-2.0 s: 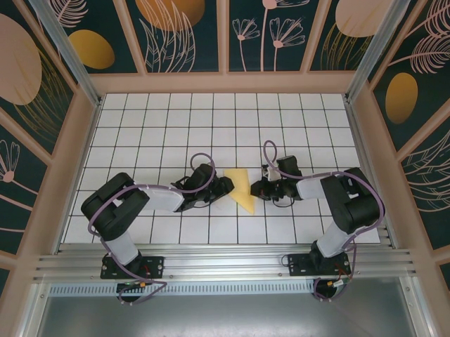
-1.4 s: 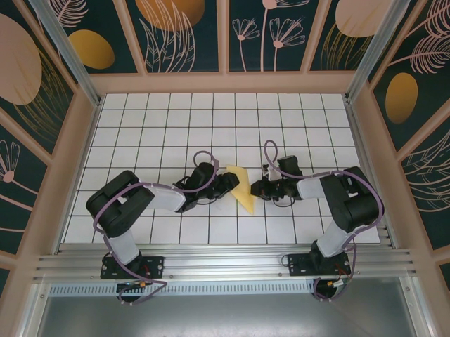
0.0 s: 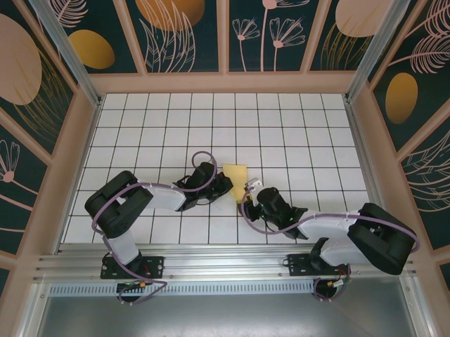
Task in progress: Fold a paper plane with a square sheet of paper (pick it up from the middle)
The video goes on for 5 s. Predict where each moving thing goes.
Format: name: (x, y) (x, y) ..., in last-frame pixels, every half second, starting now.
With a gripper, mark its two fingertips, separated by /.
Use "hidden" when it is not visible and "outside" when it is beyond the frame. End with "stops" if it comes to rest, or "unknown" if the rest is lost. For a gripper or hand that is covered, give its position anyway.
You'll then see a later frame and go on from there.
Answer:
yellow paper: (237, 185) (237, 184) (236, 183) (235, 184) (233, 185) (228, 185) stops
robot's left gripper: (231, 184)/(232, 184) (233, 182)/(233, 182) (233, 182)/(233, 182) (233, 182)/(233, 182) (228, 184)/(233, 182) (204, 177)/(216, 169) (202, 179)/(214, 171) (208, 181)/(219, 174) (219, 182)/(229, 176) (230, 179)/(238, 173) (231, 181)/(239, 175)
robot's right gripper: (240, 202)/(248, 197) (238, 202)/(245, 196) (240, 198)/(245, 194) (239, 196)/(243, 192) (241, 193)/(242, 193) (234, 190)/(234, 190) (228, 195)/(228, 194) (229, 193)/(230, 193) (232, 193)/(233, 193) stops

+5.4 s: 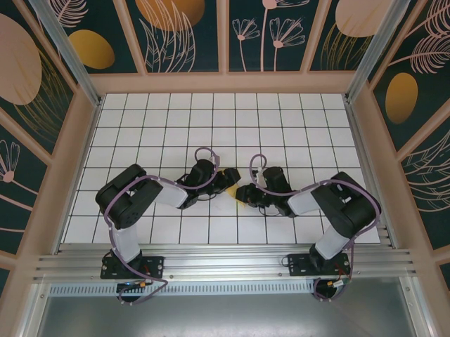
robot's right gripper: (234, 195)/(237, 196) (237, 193)/(240, 194) (237, 196)/(237, 196) (237, 199)/(239, 199) (239, 203)/(242, 203) (241, 204)/(242, 204) (243, 204)/(244, 205) (244, 204)/(245, 205) (242, 194)/(243, 194) (236, 195)/(237, 196) (235, 194)/(236, 195)

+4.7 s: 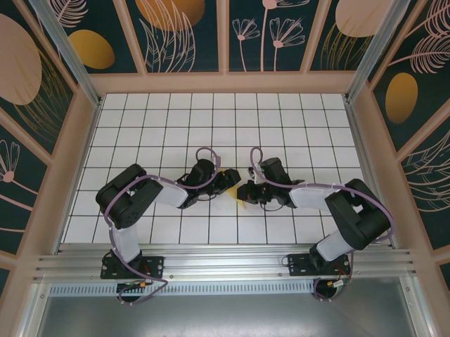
robot's right gripper: (235, 196)/(236, 196) (235, 194)/(236, 194) (235, 194)/(235, 195) (238, 197)/(238, 197) (240, 199)/(240, 200) (237, 198)/(239, 198) (240, 204)/(241, 205) (241, 206)/(243, 207) (244, 208)/(245, 209) (247, 210)/(248, 210) (241, 199)/(243, 200)

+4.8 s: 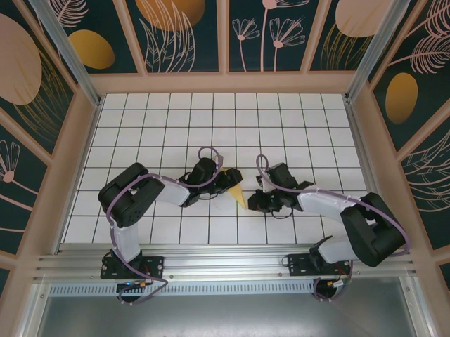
robot's left gripper: (233, 182)/(242, 177) (234, 182)/(242, 177) (234, 182)/(242, 177) (234, 182)/(242, 177) (234, 182)/(242, 177) (231, 183)/(240, 177) (235, 174)/(244, 167) (229, 178)/(239, 171) (220, 176)/(230, 169) (212, 172)/(222, 164) (205, 157)/(215, 150)
robot's right gripper: (248, 207)/(250, 207) (236, 194)/(238, 195) (235, 192)/(236, 193) (234, 192)/(236, 193) (236, 196)/(237, 196) (236, 196)/(237, 197) (236, 196)/(237, 197) stops

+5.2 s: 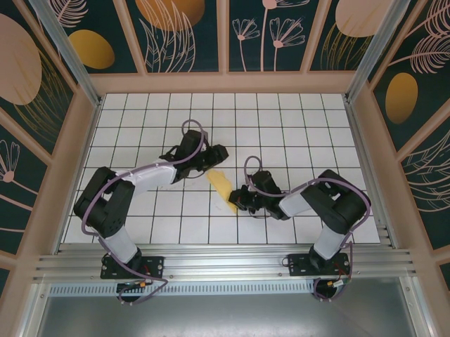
yellow paper: (223, 188) (224, 188) (224, 189) (224, 189) (224, 189) (221, 186) (220, 186) (220, 188) (216, 191) stops
robot's left gripper: (216, 159)/(226, 154) (223, 181)/(233, 176) (222, 182)/(232, 176) (222, 181)/(231, 176) (222, 181)/(231, 176) (220, 178)/(229, 173) (216, 160)/(230, 156) (207, 174)/(217, 173) (204, 180)/(204, 180) (200, 187)/(200, 187) (202, 185)/(202, 185)
robot's right gripper: (228, 200)/(229, 200) (227, 199)/(228, 199) (226, 200)/(227, 201) (228, 206)/(229, 206) (233, 212)/(234, 213) (243, 203)/(245, 204) (256, 185)/(264, 188) (253, 179)/(261, 182) (241, 181)/(248, 184) (223, 186)/(232, 188) (216, 189)/(224, 189)

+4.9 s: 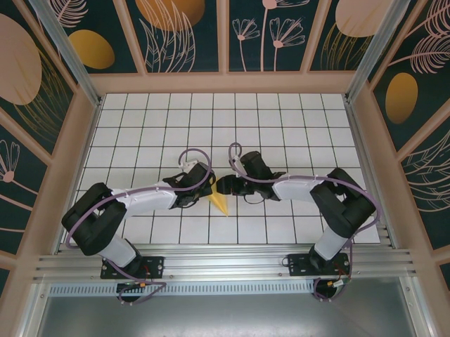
yellow paper: (215, 194) (215, 194) (216, 194) (217, 194) (217, 194) (220, 188) (238, 168) (236, 169) (233, 168) (238, 169) (238, 169)
robot's left gripper: (202, 185)/(202, 185) (202, 185)/(202, 185) (202, 185)/(203, 185) (203, 186)/(203, 186) (203, 186)/(204, 185) (204, 180)/(212, 178) (194, 174)/(205, 170) (192, 177)/(204, 172) stops
robot's right gripper: (216, 188)/(225, 188) (218, 187)/(227, 187) (215, 195)/(223, 195) (213, 196)/(219, 196) (214, 197)/(218, 196) (221, 190)/(222, 190) (243, 171)/(244, 171) (239, 172)/(243, 173) (235, 172)/(243, 172) (234, 171)/(247, 170) (234, 154)/(252, 155)

